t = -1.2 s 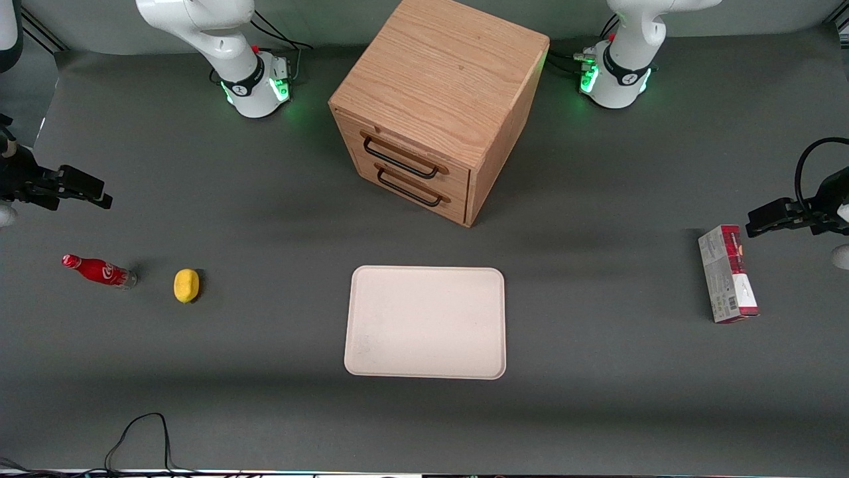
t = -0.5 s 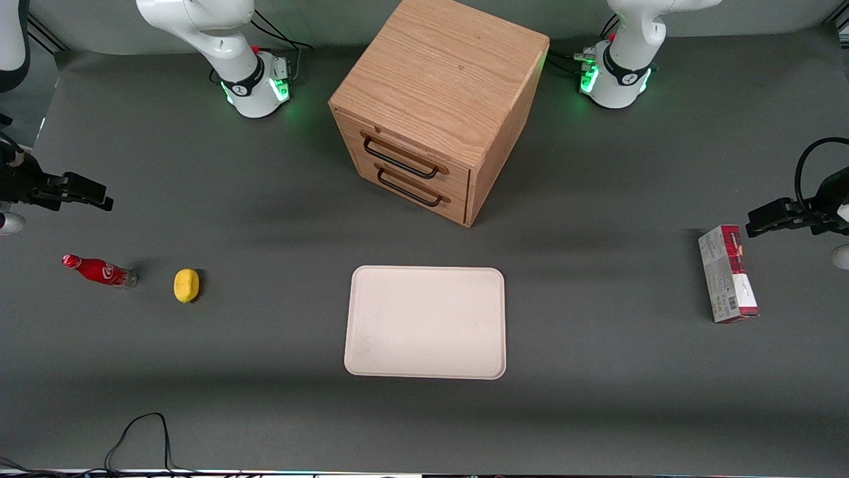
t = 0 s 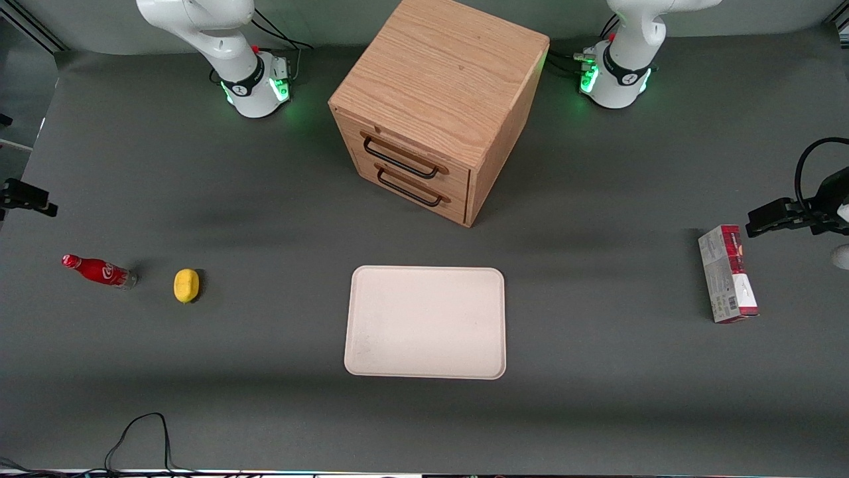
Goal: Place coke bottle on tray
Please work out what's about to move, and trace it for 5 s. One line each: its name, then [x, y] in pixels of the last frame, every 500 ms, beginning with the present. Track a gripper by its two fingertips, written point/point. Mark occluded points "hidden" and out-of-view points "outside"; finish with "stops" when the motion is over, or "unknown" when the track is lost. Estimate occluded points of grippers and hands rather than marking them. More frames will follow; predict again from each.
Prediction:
red coke bottle: [101, 272] [101, 272] [101, 272] [101, 272] [101, 272] [100, 273] [98, 275] [73, 286] [116, 287] [215, 298] [313, 309]
gripper: [7, 217]/[55, 213] [8, 242]/[54, 237] [42, 258]/[82, 253] [57, 269]/[95, 265] [71, 272]/[97, 269] [81, 268]/[94, 267] [74, 271]/[87, 270] [35, 281]/[51, 279] [84, 280]/[102, 281] [191, 271]/[208, 274] [307, 290]/[324, 293]

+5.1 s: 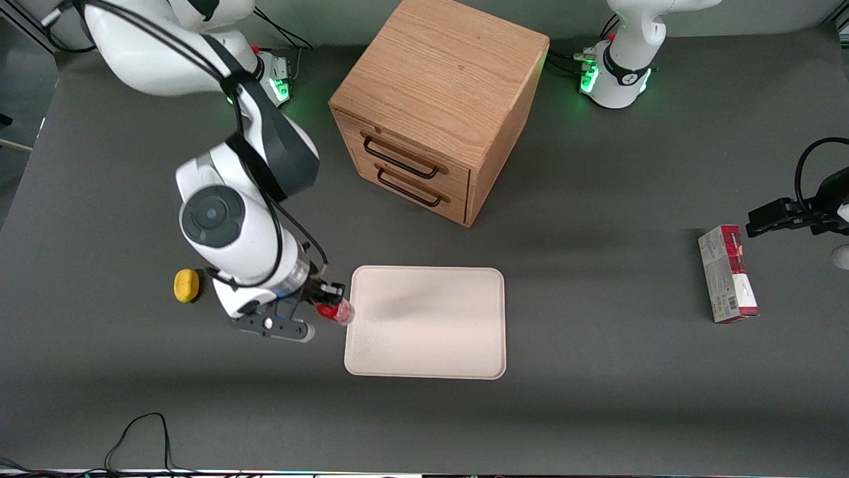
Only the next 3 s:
red coke bottle: [333, 311] [352, 335] [354, 341] stops
gripper: [315, 300]/[331, 302] [341, 327]/[356, 329] [338, 335]/[355, 337] [324, 337]/[364, 342] [293, 325]/[337, 325] [138, 261]/[188, 259] [72, 212]/[121, 215]

